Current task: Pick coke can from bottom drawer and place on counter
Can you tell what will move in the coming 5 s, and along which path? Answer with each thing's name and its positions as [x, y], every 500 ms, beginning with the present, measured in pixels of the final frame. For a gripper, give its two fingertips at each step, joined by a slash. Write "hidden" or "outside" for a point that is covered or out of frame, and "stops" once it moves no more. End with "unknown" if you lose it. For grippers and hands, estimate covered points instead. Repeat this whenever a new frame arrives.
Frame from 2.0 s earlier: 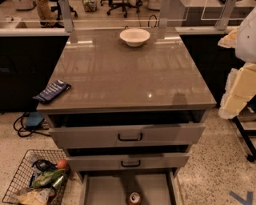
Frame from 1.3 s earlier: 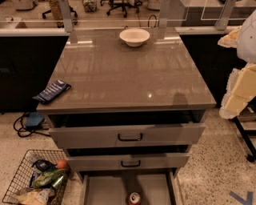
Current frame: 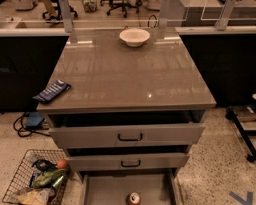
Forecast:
robot gripper with yellow fingers: [253, 96]/[254, 165] [252, 111]/[254, 180] [252, 117]/[254, 186] [246, 124]/[252, 193] [239, 139]/[239, 203] [228, 149]/[228, 203] [217, 160]/[216, 203] [210, 165]/[208, 203] [206, 167]/[203, 203] [200, 171]/[195, 203] [192, 175]/[186, 203]

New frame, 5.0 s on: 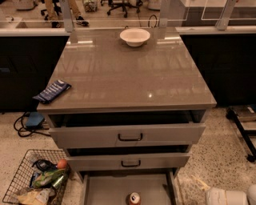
robot gripper with yellow fingers: [192, 175]/[186, 203] [176, 178]/[172, 203] [167, 181]/[163, 203] [161, 183]/[157, 203] [155, 185]/[151, 203] [149, 186]/[145, 203] [144, 187]/[139, 203] [140, 186]/[134, 203] [136, 187]/[131, 203] [132, 190]/[129, 203] [130, 195]/[129, 203]

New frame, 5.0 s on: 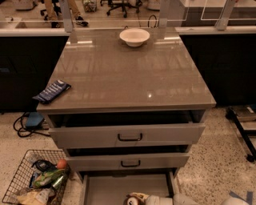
red coke can: [133, 202] [133, 202] [132, 201] [133, 200] [136, 197] [144, 191] [150, 186] [154, 182] [153, 181] [156, 178] [160, 172]
robot gripper with yellow fingers: [130, 195]/[129, 203] [129, 194]/[128, 203] [129, 193]/[128, 203] [130, 191]/[129, 203] [134, 187]/[132, 203] [140, 181]/[138, 199] [146, 176]/[144, 195] [150, 172]/[147, 191] [150, 171]/[146, 190] [153, 166]/[147, 185] [158, 159]/[151, 179]

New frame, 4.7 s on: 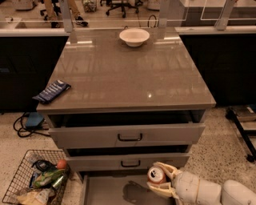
red coke can: [156, 177] [162, 169] [164, 160] [164, 154] [166, 150] [169, 142] [174, 130] [178, 116] [179, 96] [179, 78] [171, 69]
robot gripper with yellow fingers: [154, 164]/[148, 184] [160, 156]/[153, 177] [162, 147]/[154, 168] [163, 141]/[154, 161] [165, 137]/[155, 156] [170, 129]/[157, 147] [177, 116]/[161, 134] [183, 100]/[164, 118] [184, 79]/[165, 97] [186, 61]/[165, 77] [178, 53]/[159, 65]

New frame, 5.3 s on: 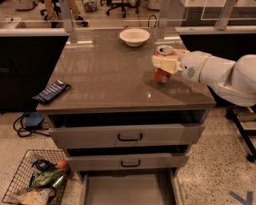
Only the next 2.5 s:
red coke can: [163, 64] [155, 63] [150, 61] [148, 60] stops
robot gripper with yellow fingers: [169, 50]/[153, 59] [160, 49]/[145, 58] [155, 47]/[140, 56] [154, 46]/[139, 55] stops

